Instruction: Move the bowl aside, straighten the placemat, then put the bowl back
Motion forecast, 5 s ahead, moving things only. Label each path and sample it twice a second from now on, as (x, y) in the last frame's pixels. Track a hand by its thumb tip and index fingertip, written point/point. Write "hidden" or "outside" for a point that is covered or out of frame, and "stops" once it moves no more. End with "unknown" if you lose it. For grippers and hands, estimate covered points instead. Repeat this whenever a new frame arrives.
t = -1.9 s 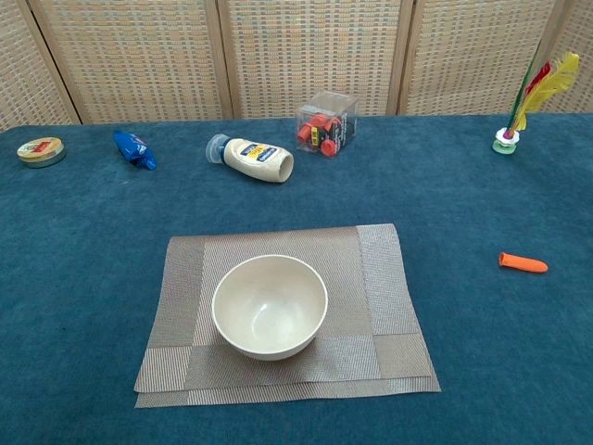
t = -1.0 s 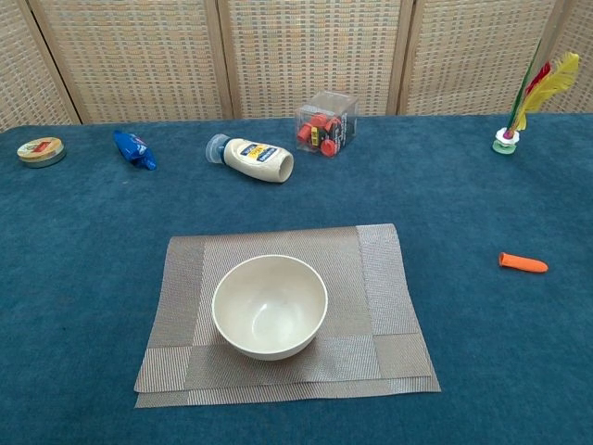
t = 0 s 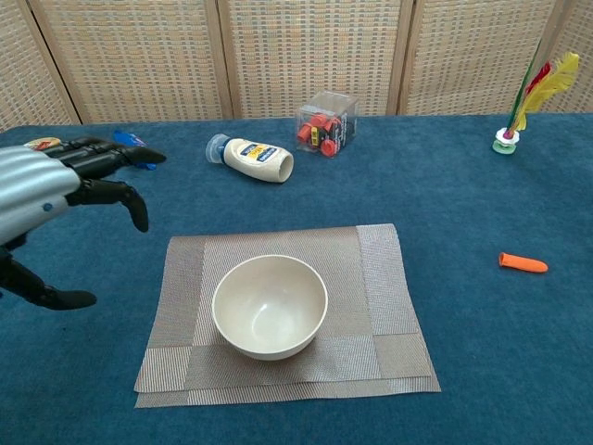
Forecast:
cream bowl: (270, 307) (270, 307) (270, 307) (274, 298) (231, 249) (118, 190) (64, 202) (39, 229) stops
left robot hand: (95, 299)/(144, 230) (163, 337)/(206, 281) (206, 344)/(232, 310) (224, 327)/(231, 318) (186, 280)/(191, 276) (83, 222)/(85, 217) (30, 232)/(31, 227) (5, 256)/(6, 249) (0, 232)/(14, 172) (0, 236)/(47, 170) (65, 345)/(107, 287)

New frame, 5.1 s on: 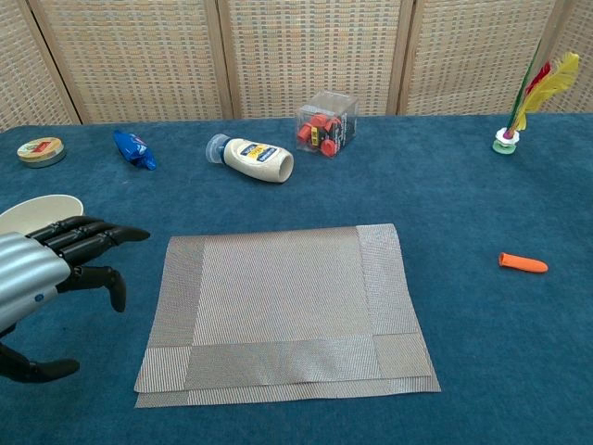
grey-beige woven placemat: (285, 315) (285, 315) (285, 315) (285, 315) (288, 314) (290, 313) (290, 313) (288, 314) (281, 305) (275, 276) (276, 258)
left robot hand: (78, 366)/(120, 311) (113, 383)/(142, 348) (131, 394)/(156, 362) (142, 388)/(161, 362) (153, 388)/(170, 366) (162, 378)/(170, 373) (159, 372)/(163, 369) (160, 332)/(163, 329) (165, 212)/(167, 207) (164, 114)/(167, 108) (147, 97)/(157, 72)

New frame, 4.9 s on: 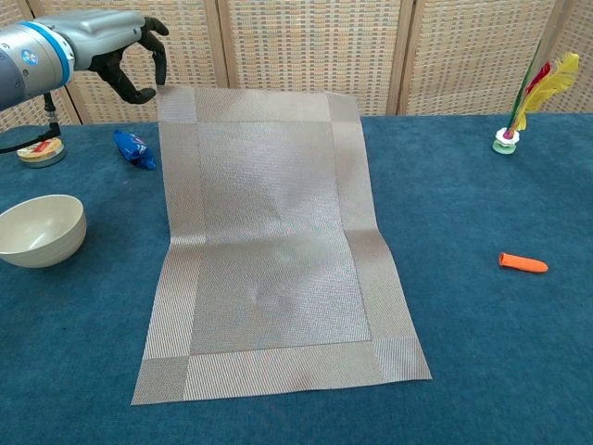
grey-beige woven placemat: (275, 254) (278, 269) stops
left robot hand: (154, 92)/(160, 84) (128, 113)/(148, 39) outside outside outside outside outside outside outside outside outside
right robot hand: outside outside outside outside (570, 285)/(504, 160) (499, 324)/(431, 198) (440, 350)/(382, 224) (433, 374)/(383, 250) (430, 386)/(382, 261) (424, 388)/(379, 265) (412, 374)/(374, 256)

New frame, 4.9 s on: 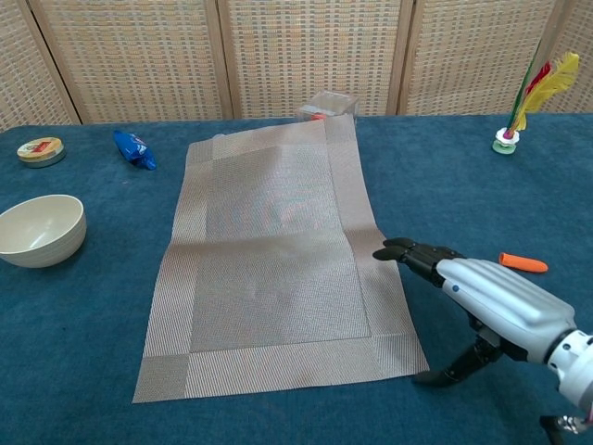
grey-beige woven placemat: (277, 270) (275, 266) (275, 264) (275, 262) (275, 262) (274, 265) (274, 265) (283, 274) (325, 297) (387, 301) (427, 286)
right robot hand: (413, 378)/(374, 255) (400, 350)/(369, 262) (401, 350)/(380, 288) (403, 345)/(390, 306) (410, 321)/(395, 302) (414, 317)/(402, 309) (414, 313)/(407, 310) (434, 307)/(428, 309) (501, 302)/(493, 305) (574, 266)/(565, 270) (587, 176)/(577, 181)

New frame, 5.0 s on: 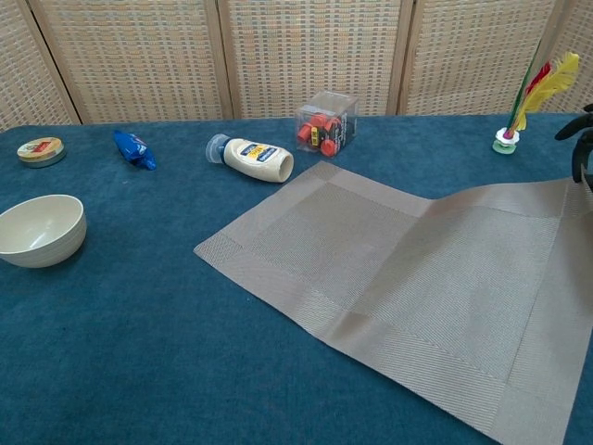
grey-beige woven placemat: (427, 286) (437, 271) (434, 270) (423, 278) stops
left robot hand: outside outside outside outside outside (71, 214)/(121, 119) (154, 239)/(210, 157) (185, 261)/(243, 182) (203, 268)/(261, 196) (216, 260)/(265, 207) (226, 250)/(250, 225)
right robot hand: (587, 176)/(577, 181) (580, 155)/(568, 161) (584, 150)/(574, 113) (591, 158)/(588, 65) outside outside outside outside outside outside outside

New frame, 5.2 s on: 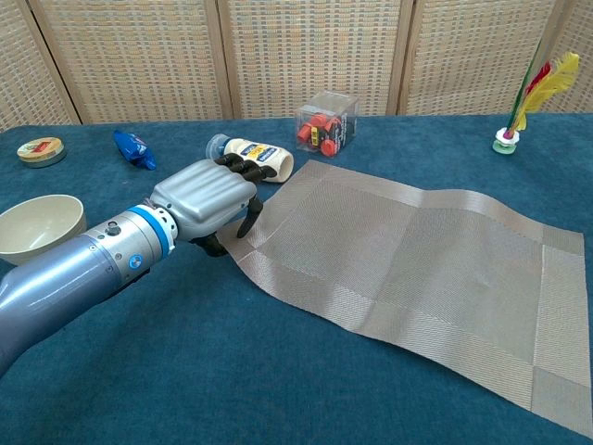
grey-beige woven placemat: (423, 278) (418, 281) (341, 332) (311, 343) (293, 353) (286, 359) (271, 358) (261, 361) stops
left robot hand: (228, 251)/(239, 236) (216, 256)/(224, 244) (122, 263)/(140, 247) (81, 302)/(102, 285) (55, 338)/(78, 320) (39, 360)/(64, 341) (18, 358)/(43, 340) (3, 350)/(74, 279) (3, 322)/(103, 217) (2, 272)/(42, 166) outside

